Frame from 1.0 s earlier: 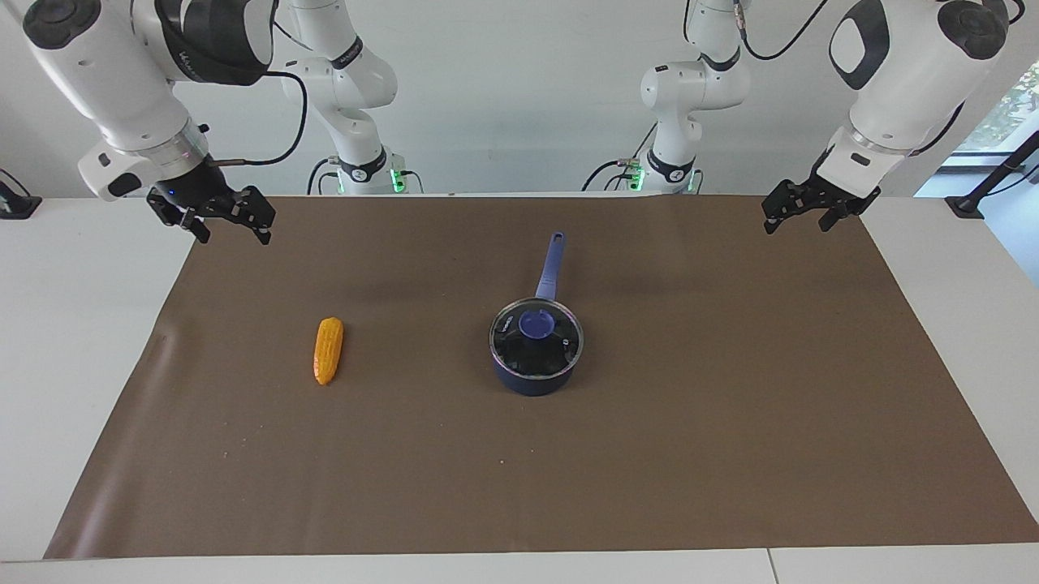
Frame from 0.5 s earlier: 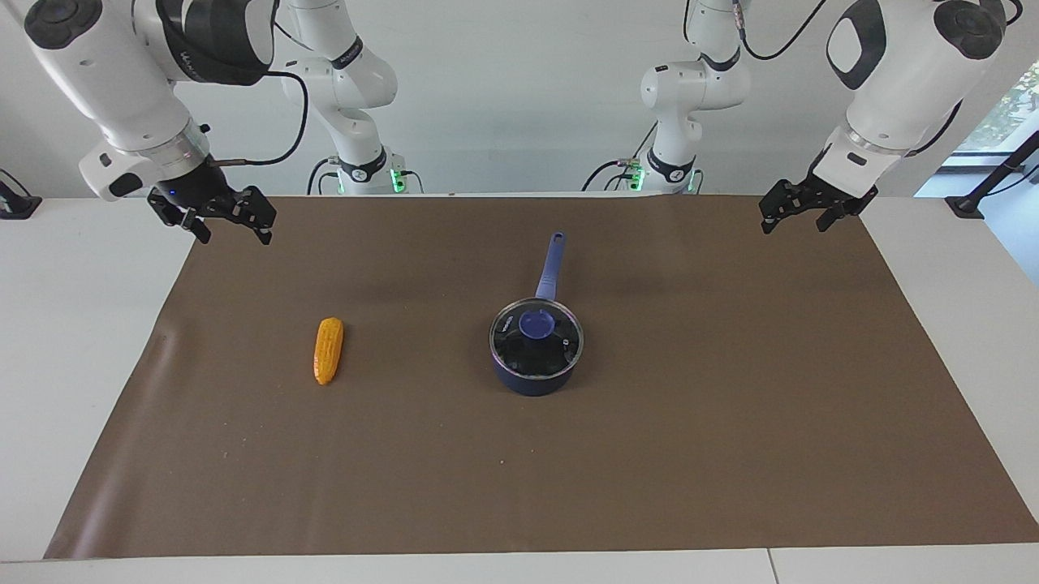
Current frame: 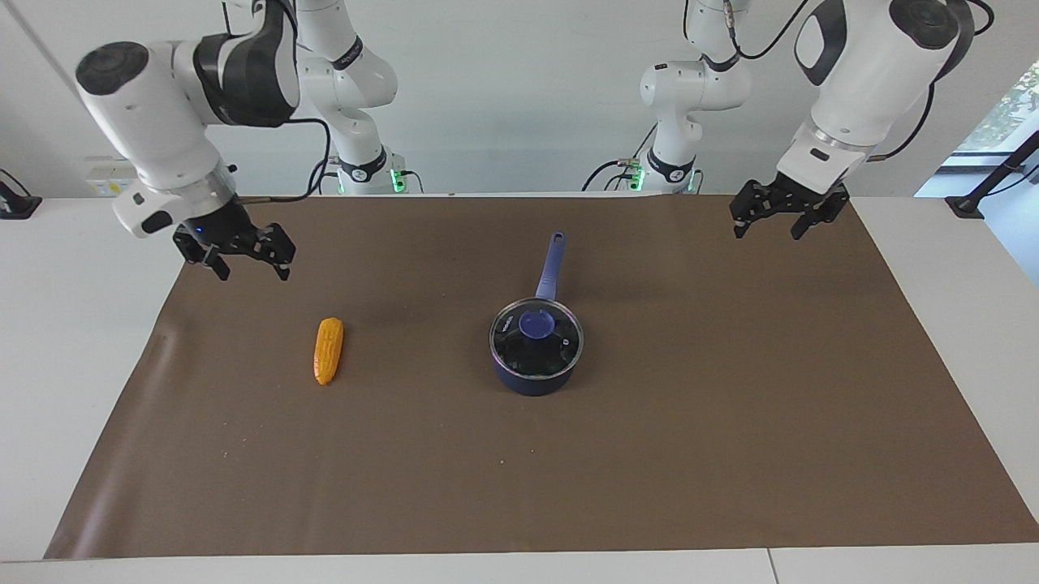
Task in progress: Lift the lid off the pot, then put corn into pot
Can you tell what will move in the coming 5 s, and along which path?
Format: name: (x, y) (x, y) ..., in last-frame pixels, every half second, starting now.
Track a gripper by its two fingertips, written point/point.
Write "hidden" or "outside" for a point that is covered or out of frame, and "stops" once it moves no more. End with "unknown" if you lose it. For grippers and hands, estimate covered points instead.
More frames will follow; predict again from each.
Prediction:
yellow corn cob: (328, 350) (328, 350) (328, 350) (328, 352) (334, 350) (372, 344) (408, 337) (409, 339) (456, 333) (527, 332) (539, 345)
glass lid with blue knob: (536, 337) (536, 337) (536, 337) (536, 337) (536, 337) (536, 337) (536, 337) (545, 321) (669, 318) (797, 338) (794, 349)
robot's left gripper: (725, 234)/(778, 236) (563, 292)/(614, 293) (518, 317)/(567, 319) (515, 326)/(565, 329) (515, 329)/(563, 331) (516, 330)/(554, 332) (517, 330)/(552, 332) (529, 311)/(565, 312) (675, 309)/(713, 307) (795, 337)/(828, 338) (785, 346)/(816, 348)
robot's right gripper: (240, 286)/(295, 287) (308, 341)/(354, 343) (311, 346)/(356, 346) (320, 347)/(345, 346) (327, 343)/(346, 342) (359, 333)/(380, 331) (398, 326)/(419, 326) (400, 328)/(421, 328) (448, 322)/(469, 323) (520, 324)/(540, 325) (532, 337)/(552, 337)

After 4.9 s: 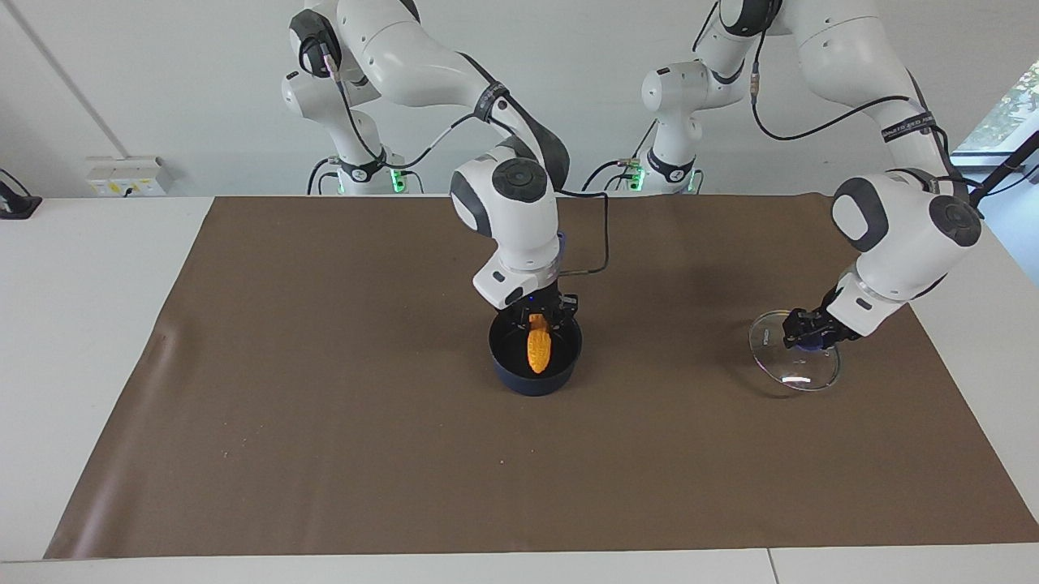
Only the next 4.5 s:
robot's left gripper: (786, 346)/(818, 347) (783, 344)/(813, 346) (777, 342)/(807, 344) (781, 342)/(825, 344) (804, 279)/(857, 278) (782, 228)/(833, 227) (772, 222)/(825, 221) stops
robot's right gripper: (532, 336)/(551, 337) (520, 337)/(554, 338) (476, 334)/(526, 337) (370, 303)/(428, 302) (277, 251)/(341, 248) (265, 249)/(328, 243) (262, 247)/(324, 243) (261, 234)/(320, 229) (245, 240)/(304, 237) (245, 235)/(305, 232)

